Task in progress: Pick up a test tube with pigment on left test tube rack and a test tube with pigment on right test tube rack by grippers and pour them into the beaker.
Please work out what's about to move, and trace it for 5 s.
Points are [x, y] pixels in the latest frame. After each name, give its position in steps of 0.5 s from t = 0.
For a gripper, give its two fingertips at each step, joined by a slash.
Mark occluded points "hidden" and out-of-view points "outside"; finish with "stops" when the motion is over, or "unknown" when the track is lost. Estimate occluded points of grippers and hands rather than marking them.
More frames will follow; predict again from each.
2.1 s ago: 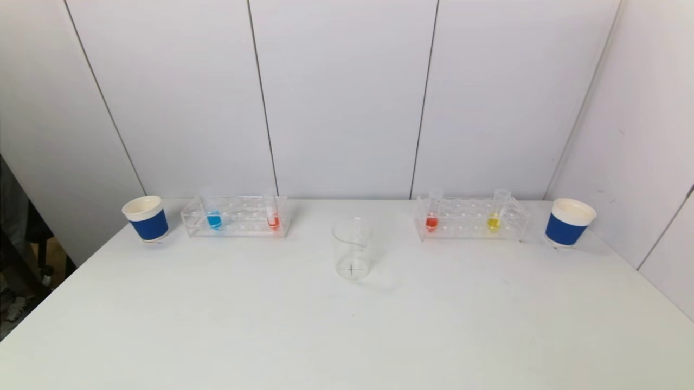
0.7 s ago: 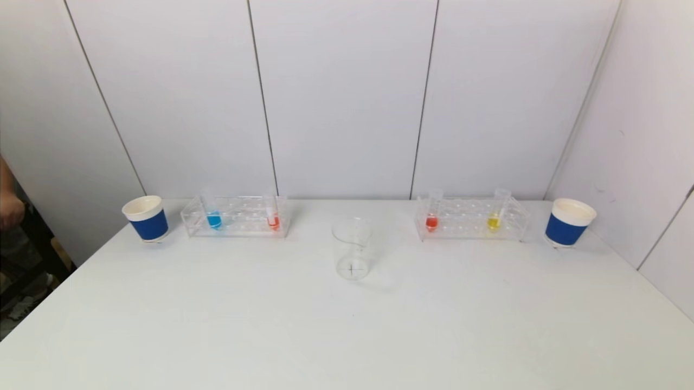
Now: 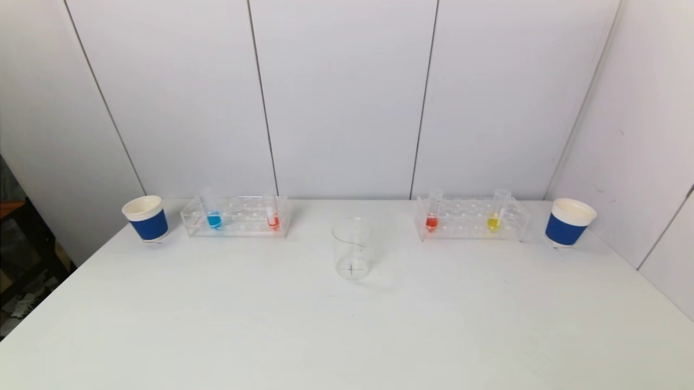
robot's right gripper: outside outside outside outside outside [608, 216]/[659, 191] [540, 205]/[586, 185] [495, 211]/[536, 193] [467, 211]/[508, 197] [444, 209]/[482, 196] [436, 204]/[474, 192]

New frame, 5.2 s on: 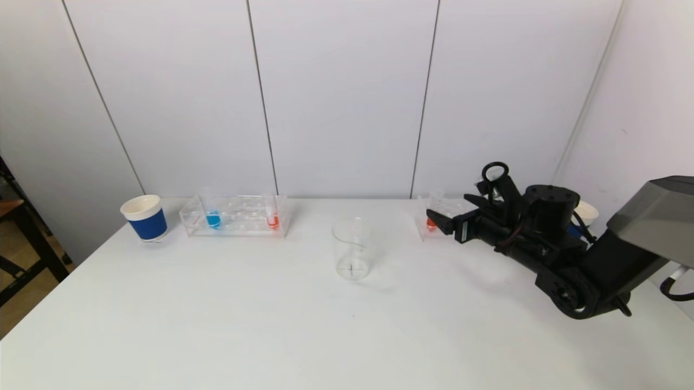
test tube with red liquid: [434, 211] [434, 211] [434, 211] [434, 211] [434, 211] [434, 211] [434, 211] [434, 211] [434, 210] [434, 202] [435, 191]
robot's right gripper: [433, 206]/[470, 195] [427, 206]/[463, 195] [425, 201]/[461, 192] [421, 200]/[458, 194] [421, 199]/[458, 194] [421, 199]/[458, 194] [429, 198]/[446, 196] [432, 198]/[441, 197] [432, 197]/[441, 196] [432, 191]/[441, 190] [434, 179]/[443, 178]

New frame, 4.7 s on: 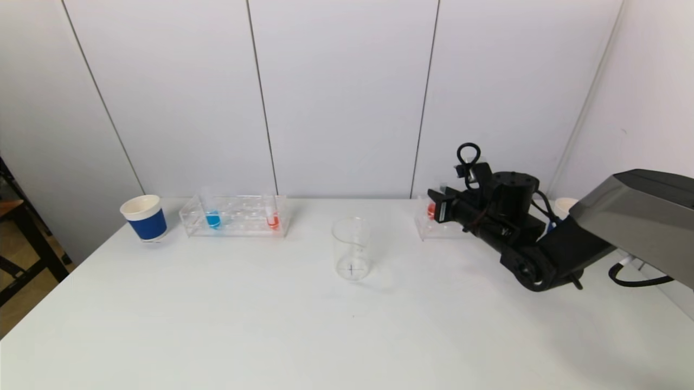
test tube with red liquid: [435, 199] [435, 187] [444, 173] [454, 158] [464, 143] [473, 137] [479, 140] [462, 147] [443, 158] [429, 162] [412, 160]
robot's right gripper: [433, 187]/[442, 186] [434, 174]/[443, 173] [439, 159]/[449, 158] [452, 140]/[462, 140] [463, 125]/[474, 124] [472, 116]/[484, 114] [474, 120]/[486, 116] [457, 127]/[469, 121] [435, 147]/[445, 139] [421, 152]/[429, 144] [404, 149]/[412, 139]

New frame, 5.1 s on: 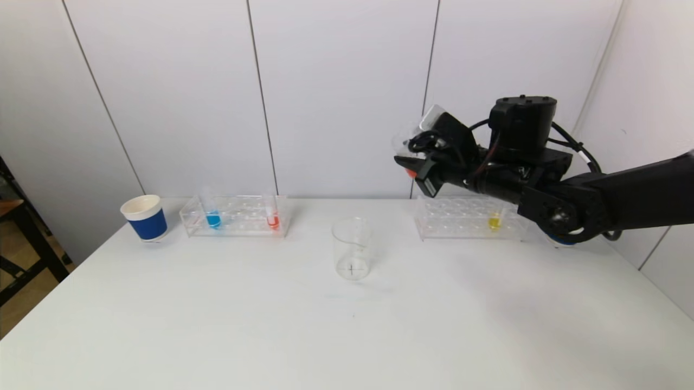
test tube with red liquid: [408, 158] [401, 160] [395, 161] [387, 164] [382, 170] [383, 179] [383, 188] [380, 193] [379, 198] [377, 205] [371, 209]
robot's right gripper: [401, 150]/[409, 140] [394, 154]/[401, 143] [388, 154]/[394, 143] [374, 159]/[380, 149] [373, 164]/[379, 153] [374, 174]/[379, 163] [373, 184]/[377, 173] [372, 191]/[376, 180] [372, 197]/[375, 185] [370, 205]/[373, 193] [363, 210]/[365, 198]

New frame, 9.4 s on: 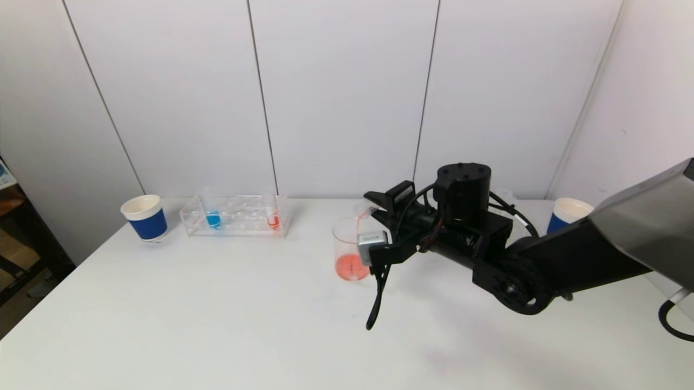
test tube with red liquid: [374, 200] [376, 198] [378, 196] [378, 195] [377, 197] [376, 199] [375, 199] [375, 199] [376, 197] [373, 193] [372, 186]
robot's right gripper: [371, 203]/[370, 193] [373, 203]/[370, 193] [377, 199]/[374, 189] [377, 197]/[374, 187] [376, 199]/[372, 189] [375, 201]/[371, 191] [374, 202]/[370, 193] [376, 200]/[370, 191] [375, 201]/[370, 192] [368, 197]/[365, 186] [364, 187]/[365, 174]

